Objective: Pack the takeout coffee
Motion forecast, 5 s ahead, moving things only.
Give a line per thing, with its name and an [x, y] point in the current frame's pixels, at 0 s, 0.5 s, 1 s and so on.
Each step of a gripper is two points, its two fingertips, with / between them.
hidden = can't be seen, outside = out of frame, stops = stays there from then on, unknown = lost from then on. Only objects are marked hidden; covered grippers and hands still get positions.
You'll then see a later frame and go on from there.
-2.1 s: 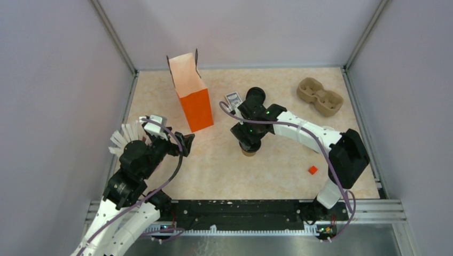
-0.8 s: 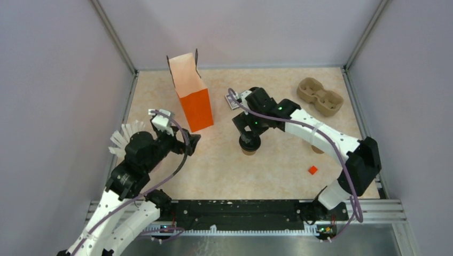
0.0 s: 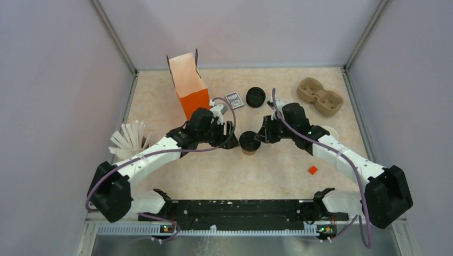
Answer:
robot's left gripper: [228, 141]/[239, 143] [233, 138]/[243, 139] [235, 136]/[245, 137] [237, 136]/[243, 137] [235, 136]/[244, 138] [231, 132]/[240, 134] [228, 136]/[236, 137] [228, 143]/[236, 143] [222, 139]/[235, 140] [196, 126]/[215, 129] [179, 125]/[201, 129]
robot's right gripper: [256, 137]/[258, 136] [253, 134]/[255, 134] [252, 135]/[253, 134] [252, 135]/[254, 135] [252, 132]/[254, 132] [254, 129]/[260, 128] [253, 132]/[259, 132] [253, 136]/[258, 135] [251, 131]/[266, 128] [239, 137]/[255, 127] [239, 141]/[253, 132]

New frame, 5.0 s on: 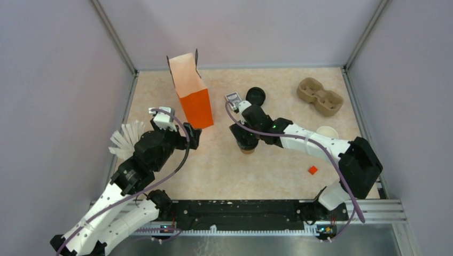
coffee cup with black lid: [248, 141] [259, 140] [282, 140] [285, 142] stops
orange paper bag: [191, 93] [191, 93] [191, 93] [191, 93] [191, 93] [191, 93] [192, 93] [195, 94] [201, 97] [214, 118] [228, 131]
robot's left gripper: [179, 125]/[201, 128] [178, 127]/[200, 130] [177, 127]/[199, 130] [177, 127]/[198, 131] [174, 128]/[196, 132] [174, 118]/[197, 119] [168, 82]/[188, 76] [172, 88]/[185, 85] [186, 89]/[186, 89] [197, 113]/[197, 113] [210, 125]/[211, 125]
robot's right gripper: [239, 141]/[253, 132] [248, 135]/[263, 127] [275, 138]/[292, 135] [276, 134]/[297, 131] [306, 96]/[321, 98] [304, 94]/[314, 94] [294, 94]/[305, 95] [291, 93]/[301, 93] [292, 93]/[303, 94] [293, 96]/[304, 97] [297, 94]/[310, 96]

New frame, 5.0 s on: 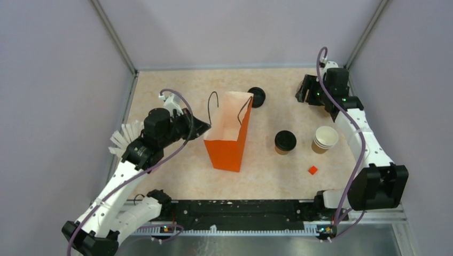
brown cardboard cup carrier: [320, 97] [320, 97] [320, 97] [320, 97] [320, 97] [320, 97] [320, 96] [321, 92] [321, 80] [313, 57] [286, 45]
robot's left gripper: [210, 125]/[210, 125] [198, 124]/[214, 122] [187, 124]/[205, 135] [176, 126]/[196, 135] [176, 125]/[196, 133] [175, 125]/[195, 133] [174, 125]/[195, 132] [173, 124]/[194, 132] [171, 125]/[193, 130] [171, 125]/[192, 130] [175, 127]/[195, 132]
robot's right gripper: [296, 95]/[309, 97] [306, 90]/[319, 93] [308, 93]/[321, 89] [316, 90]/[325, 85] [316, 94]/[323, 90] [319, 94]/[325, 90] [316, 96]/[322, 92] [318, 92]/[322, 90] [317, 86]/[322, 84] [312, 58]/[317, 58] [286, 49]/[291, 50]

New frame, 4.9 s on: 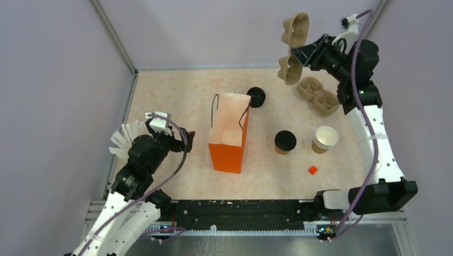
orange paper bag: [229, 132] [229, 132] [229, 132] [229, 132] [229, 132] [228, 132] [226, 134] [226, 136] [226, 137] [226, 140] [227, 142]
brown cardboard cup carrier: [293, 49] [257, 31] [246, 47] [236, 63] [235, 70] [231, 77] [225, 88] [225, 102] [226, 116] [226, 123] [226, 129]
robot's left gripper: [173, 126]/[194, 131] [181, 90]/[202, 96] [197, 97]/[215, 101] [203, 98]/[212, 100] [202, 102]/[217, 107] [213, 100]/[214, 100] [210, 102]/[210, 102] [208, 103]/[208, 103] [207, 105]/[207, 105] [205, 111]/[205, 111] [205, 114]/[205, 114]
robot's right gripper: [291, 50]/[295, 51] [258, 32]/[261, 34] [253, 45]/[256, 47] [229, 69]/[233, 72] [236, 70]/[240, 73] [232, 76]/[236, 80] [224, 87]/[229, 91] [225, 99]/[231, 101] [220, 116]/[227, 117] [224, 119]/[231, 120] [222, 124]/[229, 125]

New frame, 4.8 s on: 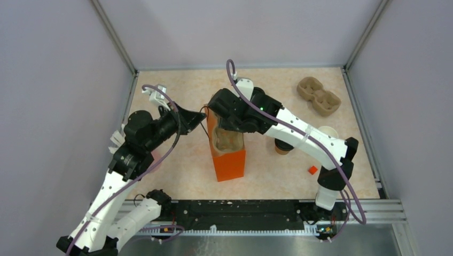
brown cardboard cup carrier: [226, 127] [226, 132] [227, 136] [228, 140] stops
robot's left gripper: [205, 113]/[205, 113] [204, 115]/[204, 115] [203, 117]/[203, 117] [202, 118]/[202, 118] [202, 119]/[202, 119] [202, 121]/[203, 121] [201, 122]/[203, 122] [191, 122]/[205, 120] [185, 129]/[202, 128] [179, 132]/[198, 132] [177, 130]/[197, 131]
robot's right gripper: [223, 122]/[230, 123] [222, 129]/[229, 130] [222, 134]/[229, 134] [224, 140]/[231, 139] [222, 141]/[232, 140] [217, 133]/[225, 132] [210, 127]/[219, 126] [207, 93]/[221, 89] [230, 87]/[243, 75] [218, 102]/[223, 90] [219, 112]/[222, 103]

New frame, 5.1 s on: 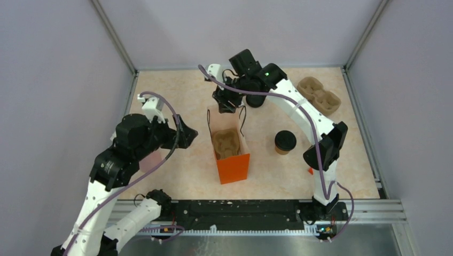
orange paper bag: [229, 144] [229, 143] [229, 141] [228, 140] [227, 139] [228, 136] [229, 132] [229, 133] stops
robot's left gripper: [177, 130]/[197, 131] [175, 129]/[195, 129] [170, 116]/[192, 114] [177, 115]/[198, 112] [188, 133]/[203, 130] [200, 128]/[200, 128] [200, 113]/[200, 113] [200, 124]/[201, 124] [188, 124]/[207, 124] [184, 122]/[206, 122] [177, 120]/[199, 118]
robot's right gripper: [220, 112]/[222, 103] [222, 103]/[222, 103] [237, 99]/[237, 99] [253, 111]/[253, 111] [249, 109]/[258, 111] [271, 106]/[292, 109] [283, 120]/[305, 124] [278, 138]/[298, 139] [276, 139]/[295, 136] stops

